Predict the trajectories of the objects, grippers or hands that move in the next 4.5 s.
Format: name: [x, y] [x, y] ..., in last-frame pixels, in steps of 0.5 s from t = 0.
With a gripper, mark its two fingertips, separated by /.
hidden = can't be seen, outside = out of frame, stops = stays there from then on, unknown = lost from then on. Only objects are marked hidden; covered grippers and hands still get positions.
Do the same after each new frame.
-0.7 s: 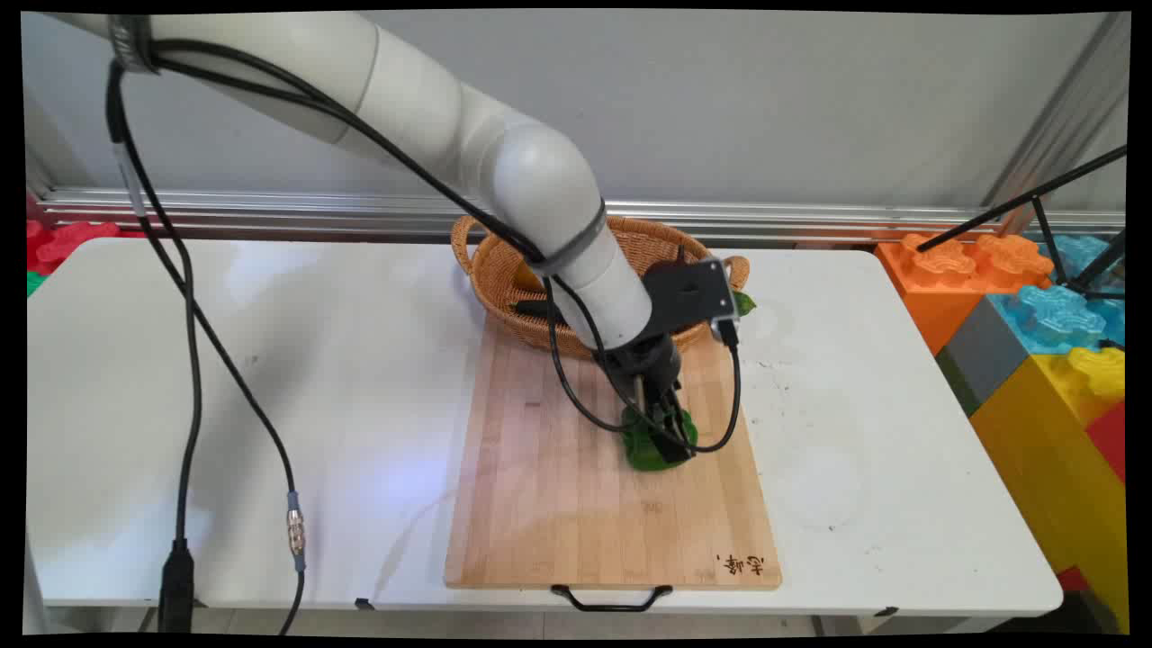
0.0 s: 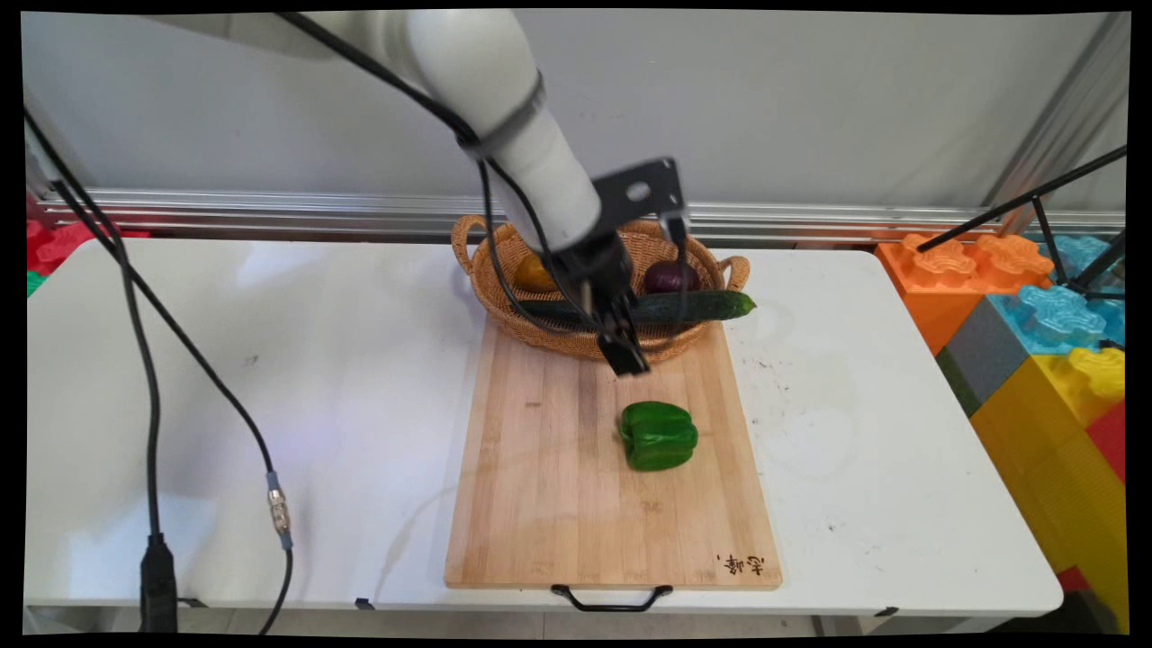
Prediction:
yellow potato: [544, 272] [544, 272] [544, 272] [544, 272] [544, 272] [544, 270] [554, 251] [564, 231] [567, 281] [567, 337]
black robot gripper: [634, 373]/[621, 331] [594, 338]/[585, 297] [554, 303]/[548, 264] [552, 294]/[545, 258] [556, 288]/[547, 257] [560, 281]/[550, 254] [570, 264]/[559, 237] [580, 247]/[569, 220] [580, 298]/[571, 268] [578, 355]/[569, 322]

